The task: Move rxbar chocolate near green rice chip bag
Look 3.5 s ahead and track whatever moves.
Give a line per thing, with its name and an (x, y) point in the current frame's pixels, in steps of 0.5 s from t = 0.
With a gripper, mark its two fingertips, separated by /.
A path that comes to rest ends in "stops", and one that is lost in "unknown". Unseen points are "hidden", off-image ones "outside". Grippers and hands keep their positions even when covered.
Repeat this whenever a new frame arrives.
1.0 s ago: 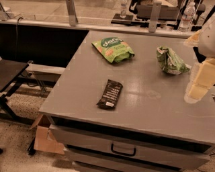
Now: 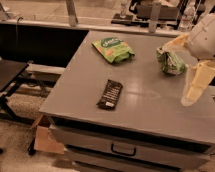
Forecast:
robot gripper: (163, 48)/(185, 104) (139, 55)/(175, 111) (123, 68)/(156, 122) (118, 70)/(140, 121) (117, 71)/(132, 119) (118, 67)/(129, 115) (130, 60)/(126, 105) (139, 56)/(125, 98)

